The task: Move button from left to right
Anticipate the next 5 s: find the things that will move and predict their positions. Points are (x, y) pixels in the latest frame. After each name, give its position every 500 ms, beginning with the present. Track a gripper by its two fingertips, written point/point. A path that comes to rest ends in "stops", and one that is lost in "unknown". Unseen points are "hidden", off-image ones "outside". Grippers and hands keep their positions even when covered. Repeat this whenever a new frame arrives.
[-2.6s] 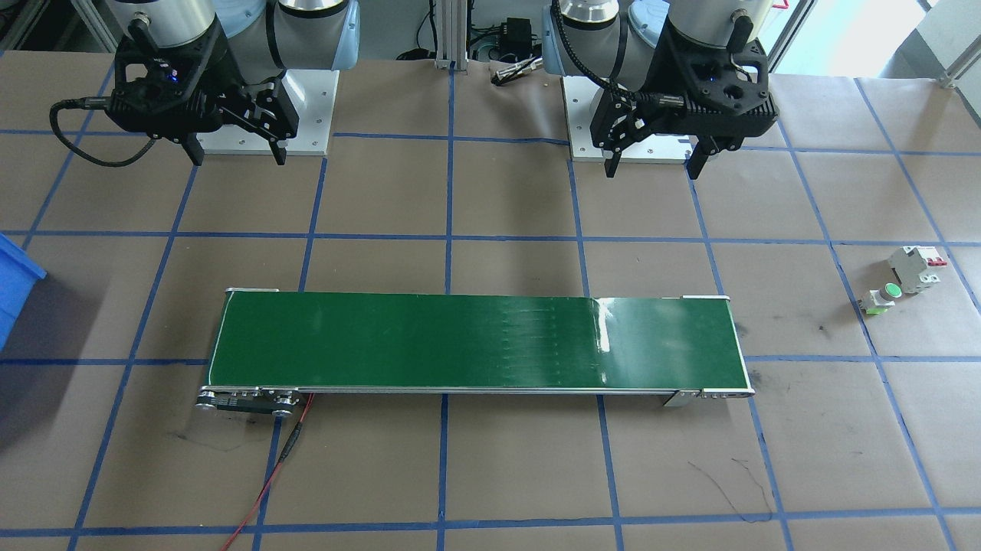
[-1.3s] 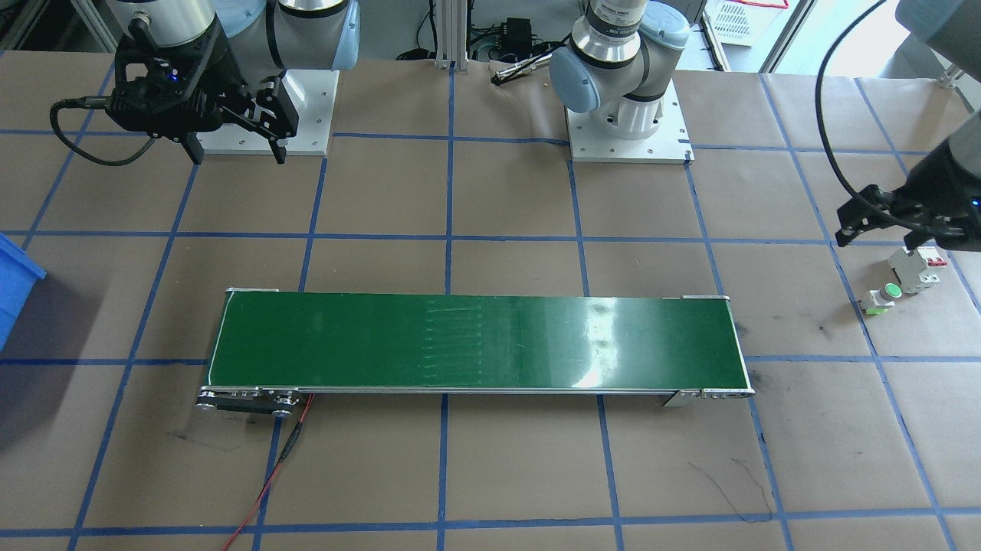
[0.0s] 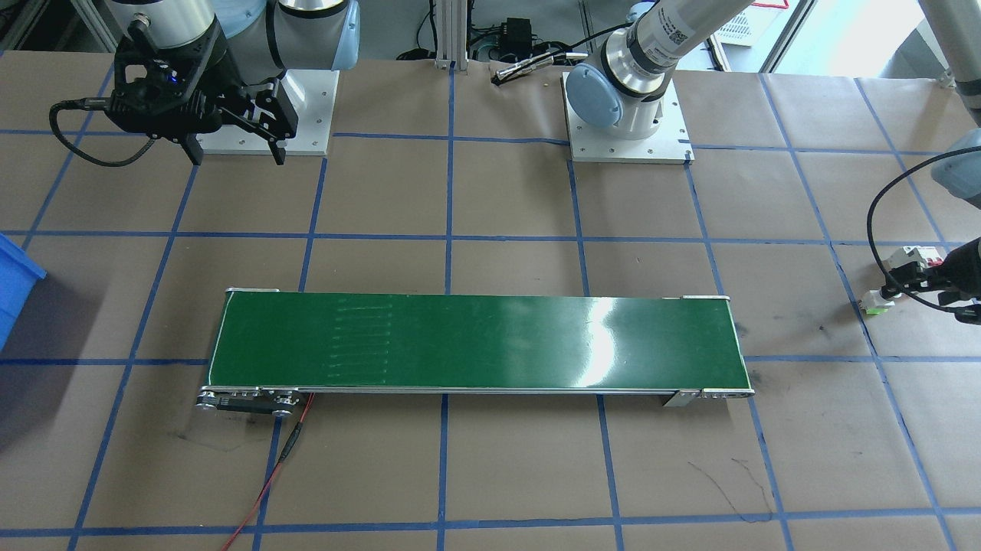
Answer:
green push button: (880, 300) (880, 300) (880, 300) (880, 300) (879, 299) (873, 297) (831, 287) (790, 276) (760, 288) (736, 313) (714, 333)
right gripper: (886, 297)/(943, 303) (875, 299)/(929, 306) (859, 298)/(911, 305) (848, 297)/(900, 305) (850, 298)/(896, 304) (851, 297)/(890, 302) (811, 285)/(850, 291) (771, 274)/(811, 281) (741, 286)/(781, 293) (717, 311)/(757, 317) (696, 326)/(738, 333)

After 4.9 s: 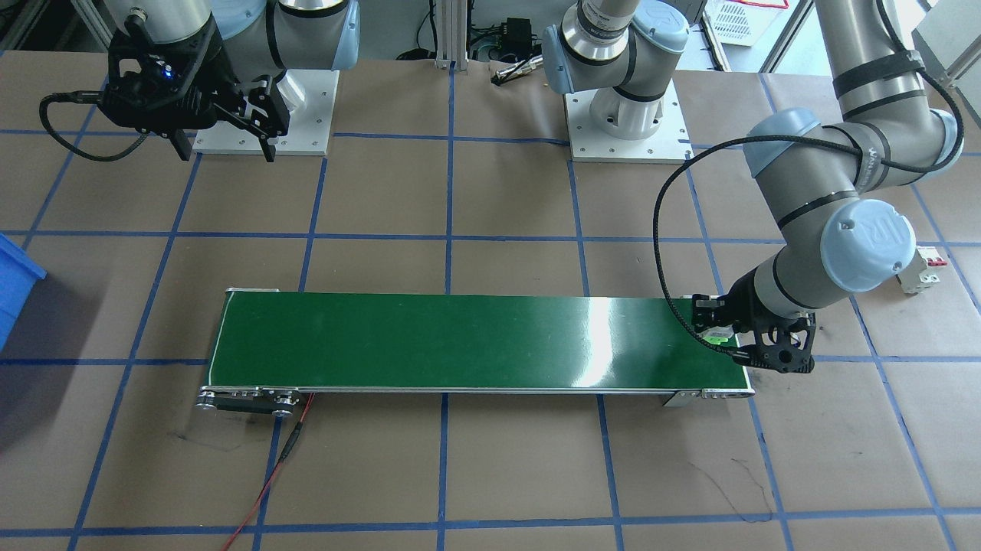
green push button: (717, 332) (699, 335) (681, 337) (661, 340) (621, 340) (585, 339) (549, 339) (513, 338) (477, 338) (441, 338) (407, 338)
left gripper: (186, 159)/(271, 162) (183, 169)/(270, 171) (181, 178)/(268, 179) (180, 192)/(267, 192) (197, 273)/(279, 273) (213, 296)/(293, 294) (228, 319)/(308, 316) (243, 335)/(321, 333) (258, 337)/(330, 342) (282, 341)/(350, 351) (311, 348)/(375, 357)
right gripper: (697, 331)/(737, 337) (689, 310)/(740, 318) (680, 289)/(743, 299) (670, 268)/(744, 280) (655, 242)/(729, 252) (647, 249)/(720, 259) (639, 255)/(712, 266) (633, 259)/(705, 271) (630, 260)/(702, 272) (621, 259)/(692, 273) (607, 256)/(677, 274)

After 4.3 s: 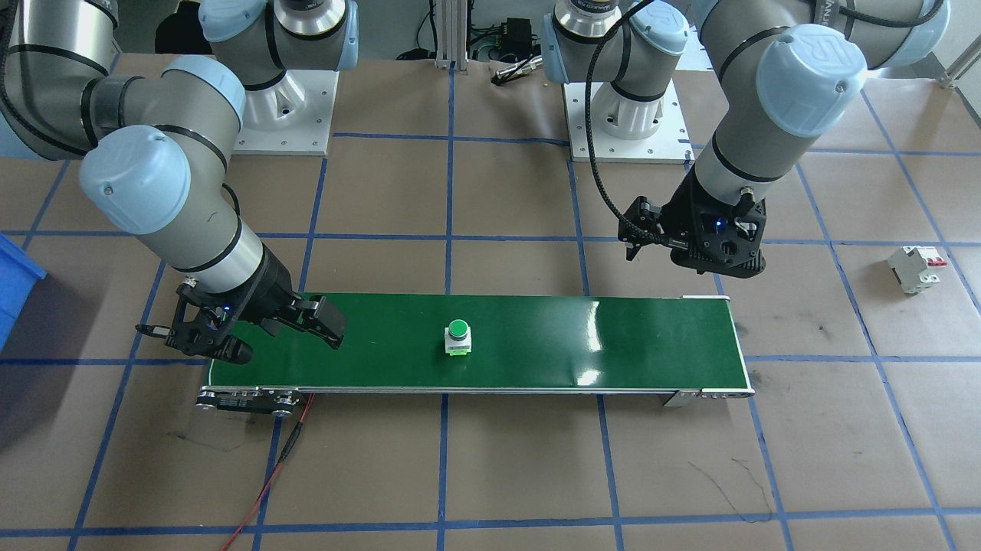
green push button: (457, 338) (420, 338) (390, 339) (362, 339) (326, 339) (208, 335) (104, 331) hidden hidden hidden hidden
left gripper: (267, 338)/(336, 347) (302, 346)/(368, 356) (314, 348)/(374, 355) (320, 348)/(372, 350) (315, 348)/(360, 345) (188, 342)/(238, 336) (77, 337)/(132, 328) outside outside outside outside
right gripper: (628, 260)/(701, 272) (611, 256)/(682, 274) (606, 257)/(676, 276) (604, 260)/(673, 278) (602, 262)/(671, 280) (602, 262)/(671, 280) (602, 259)/(671, 277) (601, 237)/(672, 253) (599, 216)/(673, 229) (599, 205)/(674, 217) (603, 208)/(678, 220)

